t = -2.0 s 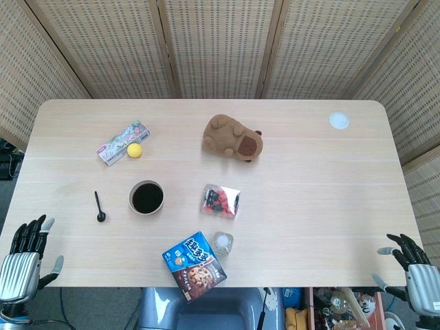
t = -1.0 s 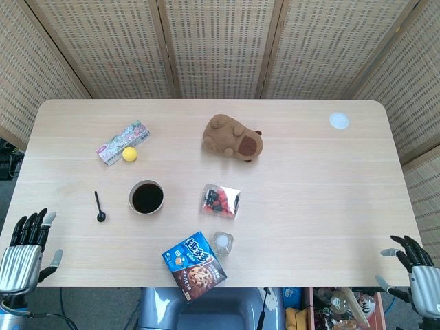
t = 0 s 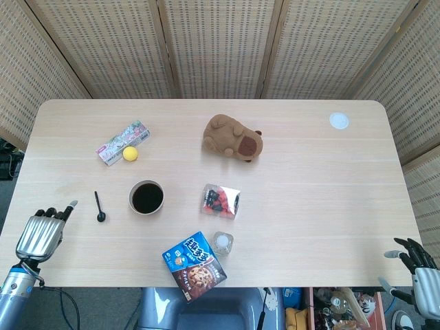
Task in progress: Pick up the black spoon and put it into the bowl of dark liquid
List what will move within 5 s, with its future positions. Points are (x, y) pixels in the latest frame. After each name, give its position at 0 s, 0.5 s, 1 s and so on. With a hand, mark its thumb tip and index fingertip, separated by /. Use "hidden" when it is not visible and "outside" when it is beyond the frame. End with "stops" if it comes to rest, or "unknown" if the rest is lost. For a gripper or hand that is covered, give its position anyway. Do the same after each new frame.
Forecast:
black spoon: (100, 208) (100, 208) (100, 208) (100, 208) (102, 207) (103, 207) (103, 207) (105, 206) (112, 204) stops
left robot hand: (60, 232)/(76, 201) (56, 230)/(73, 207) (67, 230)/(82, 214) (76, 228)/(90, 214) (88, 226)/(101, 212) (98, 222)/(112, 208) (88, 226)/(102, 212) (88, 230)/(102, 216) (99, 225)/(112, 211) (97, 222)/(111, 199) (92, 217)/(102, 191)
right robot hand: (379, 278)/(385, 254) (379, 278)/(385, 255) (381, 278)/(386, 255) (384, 280)/(391, 257) (388, 281)/(395, 258) (391, 283)/(398, 260) stops

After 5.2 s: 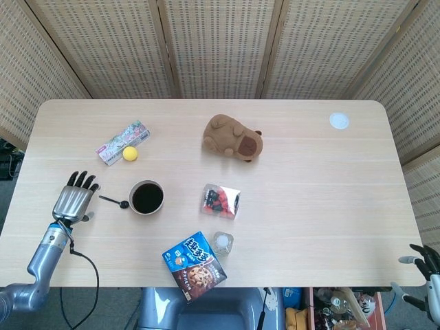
black spoon: (115, 202) (115, 202) (115, 202) (115, 202) (115, 202) (115, 202) (115, 202) (115, 202) (110, 195) (107, 186) (116, 185)
left robot hand: (92, 214)/(98, 189) (93, 205)/(98, 189) (97, 201)/(102, 190) (99, 201)/(103, 193) (101, 201)/(104, 195) (102, 201)/(105, 195) (103, 201)/(105, 196) (103, 201)/(105, 196) (96, 193)/(99, 188) (94, 184)/(98, 179) (107, 182)/(112, 178)
right robot hand: (392, 283)/(399, 259) (394, 283)/(401, 260) (395, 283)/(402, 261) (396, 284)/(404, 261) stops

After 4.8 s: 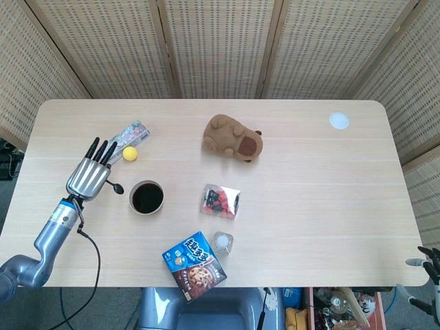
black spoon: (111, 184) (124, 186) (135, 189) (142, 190) (148, 188) (141, 187) (148, 190) (150, 188) (150, 191) (143, 190) (138, 188)
left robot hand: (101, 181)/(105, 177) (117, 183)/(122, 179) (129, 186)/(134, 183) (138, 188)/(143, 185) (144, 185)/(149, 182) (137, 184)/(142, 181) (144, 188)/(148, 185) (146, 185)/(151, 182) (146, 188)/(151, 185) (139, 187)/(144, 184) (132, 186)/(138, 182)
right robot hand: (397, 284)/(406, 261) (397, 285)/(406, 262) (399, 285)/(408, 263) (401, 285)/(411, 263) (404, 287)/(414, 264) stops

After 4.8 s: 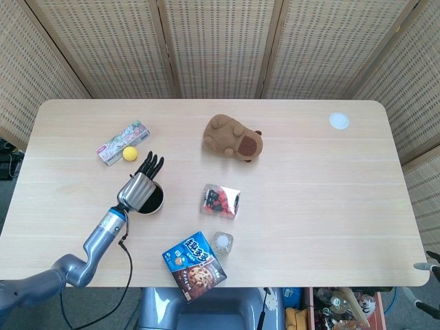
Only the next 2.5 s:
black spoon: (137, 188) (138, 189) (146, 188) stops
left robot hand: (133, 185)/(137, 182) (132, 187)/(138, 182) (138, 188)/(151, 173) (113, 193)/(125, 166) (89, 212)/(90, 176) (74, 247)/(64, 209)
right robot hand: (403, 287)/(414, 265) (403, 287)/(414, 265) (403, 287)/(413, 265) (400, 283)/(409, 260) (395, 279)/(403, 256) (386, 276)/(393, 253)

